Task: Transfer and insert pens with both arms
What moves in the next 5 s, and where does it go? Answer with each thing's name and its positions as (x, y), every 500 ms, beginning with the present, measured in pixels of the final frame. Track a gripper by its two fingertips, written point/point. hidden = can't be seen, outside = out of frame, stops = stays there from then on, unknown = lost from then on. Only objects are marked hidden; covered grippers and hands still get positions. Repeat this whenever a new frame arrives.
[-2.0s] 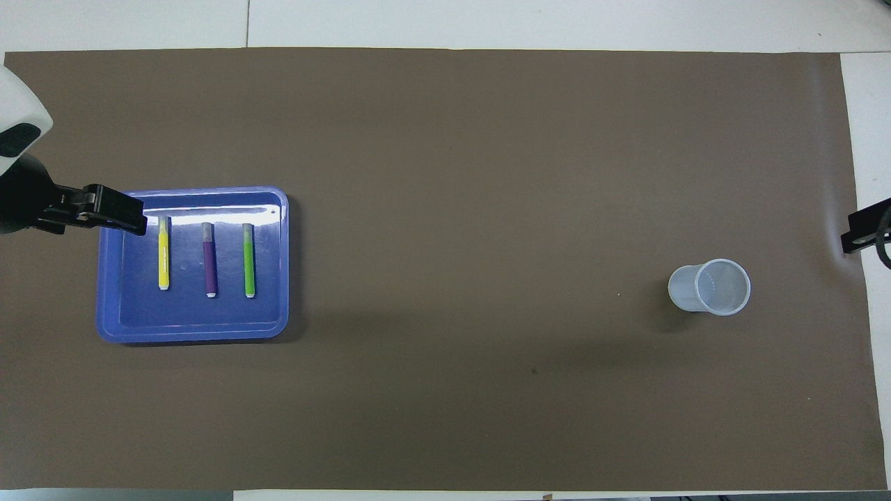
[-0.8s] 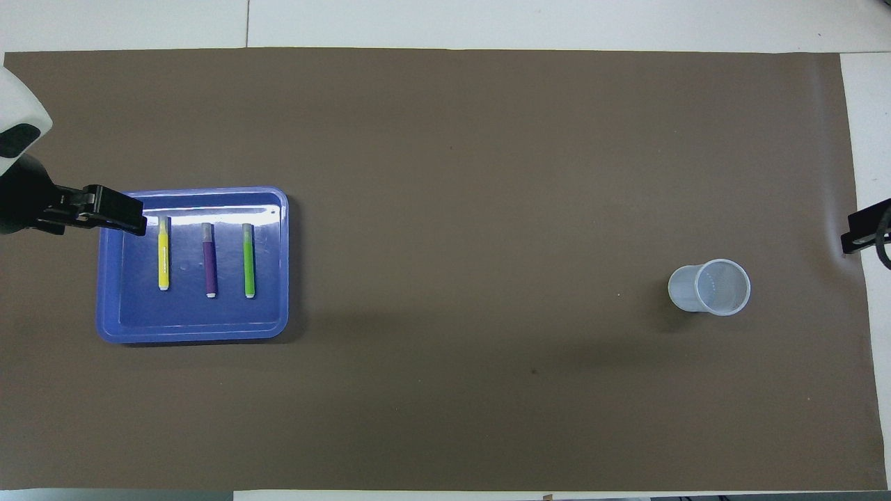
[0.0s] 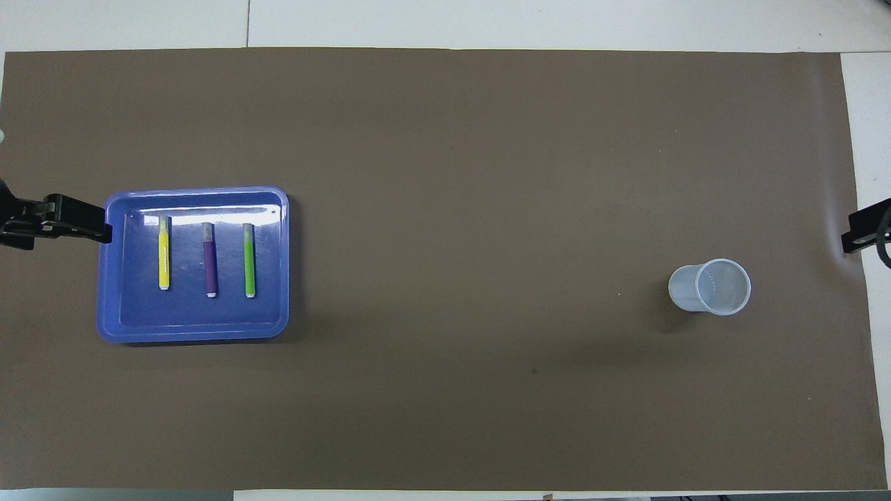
yellow pen: (164, 253) (164, 253) (164, 253) (164, 253) (164, 253) (164, 253) (162, 252) (161, 251) (156, 246) (147, 236) (180, 228)
robot's left gripper: (103, 234)/(30, 241) (137, 262)/(79, 265) (167, 257)/(116, 260) (178, 253)/(132, 256) (176, 251)/(142, 253) (174, 246)/(145, 247) (169, 243)/(153, 244) (165, 241)/(157, 242) (160, 236)/(151, 236) (151, 226)/(141, 227) (184, 215)/(174, 219)

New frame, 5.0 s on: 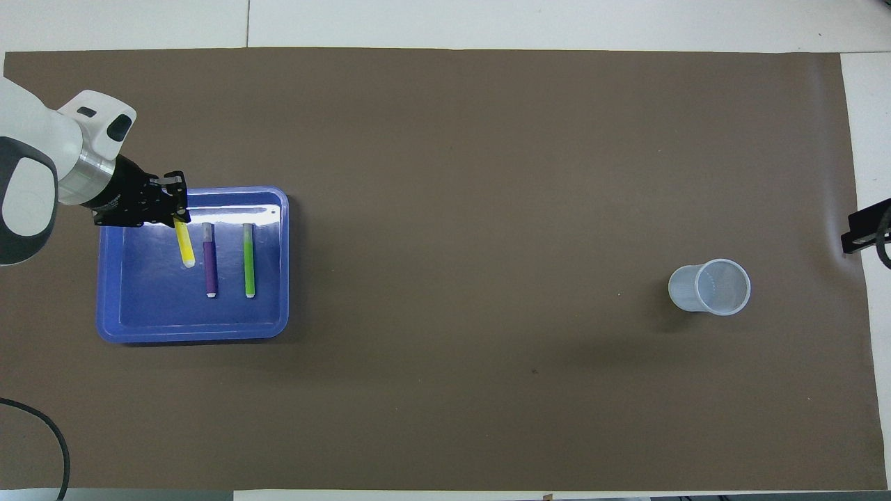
yellow pen: (181, 228) (252, 252) (349, 271) (437, 287) (493, 295) (508, 292) (515, 291) (515, 288) (514, 288) (513, 289) (541, 290)
robot's left gripper: (185, 216)/(175, 220) (239, 237)/(232, 245) (340, 264)/(335, 275) (439, 282)/(438, 294) (476, 288)/(477, 301) (494, 288)/(495, 300) (498, 287)/(499, 300) (498, 282)/(500, 295) (499, 281)/(500, 294) (500, 283)/(501, 296) (492, 249)/(502, 309)
robot's right gripper: outside/(852, 245) outside/(852, 245) outside/(852, 245) (863, 259)/(784, 262) (710, 277)/(654, 268) (600, 291)/(547, 274) (560, 289)/(514, 269) (554, 290)/(515, 274) (541, 291)/(515, 280) (529, 289)/(519, 285) (553, 296)/(542, 293)

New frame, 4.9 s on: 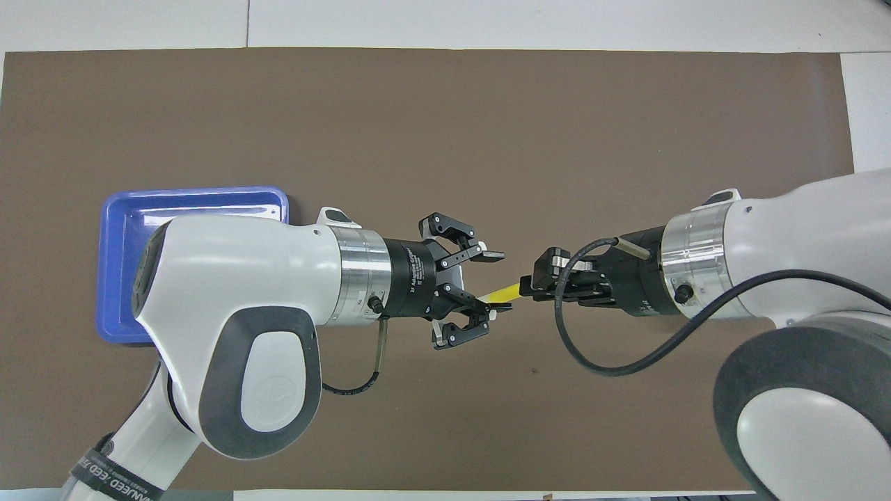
yellow pen: (511, 292) (632, 285) (724, 280) (743, 282) (739, 281) (736, 282) (720, 282) (713, 281) stops
purple pen: hidden hidden (210, 260) (210, 260) (210, 260) (210, 260) (210, 260) (210, 260) (209, 260) (206, 260) (189, 250)
robot's left gripper: (497, 257)/(504, 302) (467, 234)/(478, 306) (360, 219)/(359, 284) (263, 207)/(241, 266) (200, 221)/(155, 256) (208, 237)/(157, 239) (219, 249)/(175, 247) (224, 253)/(187, 250) (214, 251)/(199, 249) (211, 250)/(203, 249) (190, 238)/(181, 238)
robot's right gripper: (535, 292)/(525, 288) (643, 286)/(631, 288) (764, 273)/(753, 276) (759, 279)/(749, 283) (755, 277)/(745, 281) (751, 278)/(741, 281) (751, 279)/(732, 286) (756, 264)/(709, 280) (684, 268)/(632, 276) (656, 275)/(608, 278) (636, 280)/(589, 278)

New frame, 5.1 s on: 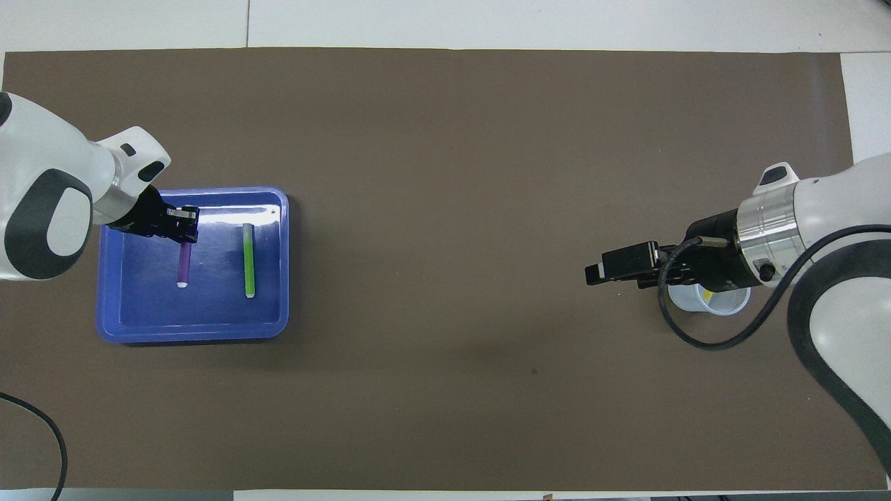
purple pen: (185, 248) (271, 249) (362, 257) (445, 265) (475, 277) (486, 284) (487, 285) (487, 285) (487, 286) (550, 282) (633, 277)
robot's left gripper: (191, 236)/(182, 236) (268, 232)/(260, 239) (369, 236)/(367, 248) (441, 258)/(442, 270) (462, 274)/(463, 285) (472, 281)/(473, 293) (472, 281)/(473, 292) (472, 281)/(473, 292) (472, 281)/(473, 292) (474, 278)/(475, 293) (428, 239)/(432, 306)
robot's right gripper: (635, 281)/(588, 277) (625, 281)/(580, 270) (589, 268)/(545, 250) (549, 260)/(507, 234) (523, 272)/(479, 248) (510, 284)/(461, 266) (512, 293)/(467, 281) (511, 290)/(476, 280) (506, 285)/(486, 279) (500, 283)/(490, 280) (566, 294)/(554, 294)

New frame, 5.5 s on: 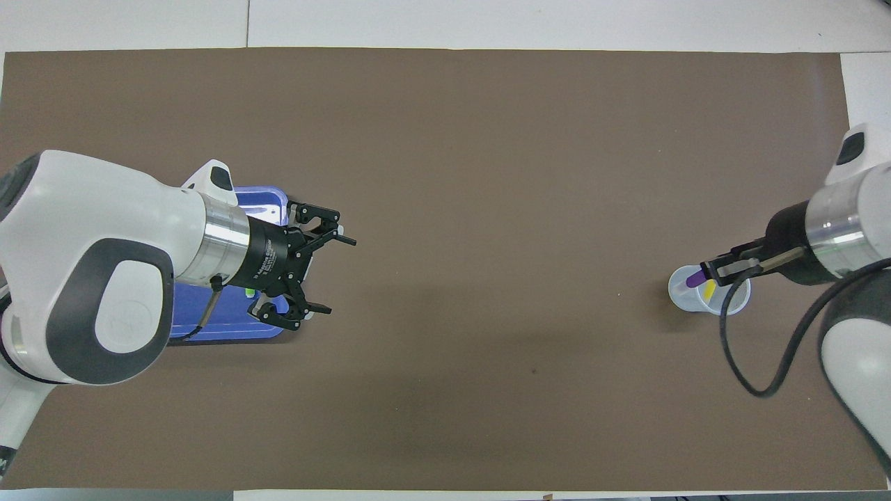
purple pen: (716, 271) (740, 280) (746, 281) (737, 282) (713, 285) (705, 284) (704, 284) (704, 284) (704, 284) hidden hidden
green pen: (249, 260) (249, 260) (249, 260) (249, 260) (249, 260) (249, 260) (249, 260) (246, 260) (243, 260) (228, 252) (321, 259)
robot's left gripper: (347, 242)/(324, 304) (277, 254)/(229, 288) (262, 250)/(212, 256) (264, 256)/(220, 253) (263, 256)/(229, 254) (261, 257)/(232, 255) (253, 256)/(230, 254) (248, 256)/(236, 255) (245, 255)/(236, 255) (229, 246)/(219, 248) (318, 251)/(310, 260)
robot's right gripper: (724, 265)/(711, 270) (749, 274)/(738, 279) (755, 276)/(744, 281) (742, 274)/(732, 279) (746, 276)/(721, 289) (725, 252)/(676, 274) (640, 266)/(592, 269) (617, 273)/(569, 270) (594, 280)/(549, 267) (560, 283)/(516, 263) (551, 273)/(510, 247)

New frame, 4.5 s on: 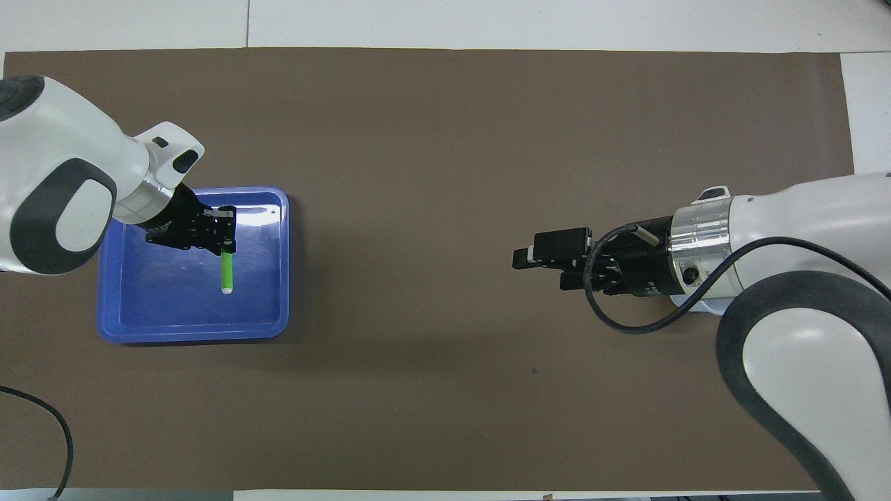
green pen: (227, 252) (328, 259) (415, 262) (447, 268) (459, 271) (461, 269) (463, 269) (468, 271) (550, 286) (699, 289) (759, 288)
robot's left gripper: (229, 246)/(220, 248) (326, 252)/(318, 261) (413, 254)/(411, 266) (445, 265)/(445, 277) (445, 263)/(445, 275) (446, 263)/(445, 275) (447, 264)/(447, 276) (446, 262)/(446, 274) (447, 237)/(448, 286) (425, 215)/(427, 282) (426, 202)/(429, 271)
robot's right gripper: (559, 281)/(516, 261) (549, 272)/(509, 246) (529, 277)/(489, 245) (494, 284)/(448, 257) (490, 279)/(454, 261) (477, 273)/(466, 267) (484, 264)/(467, 254) (483, 260)/(474, 255) (559, 277)/(549, 275) (728, 267)/(716, 271) (771, 268)/(760, 274)

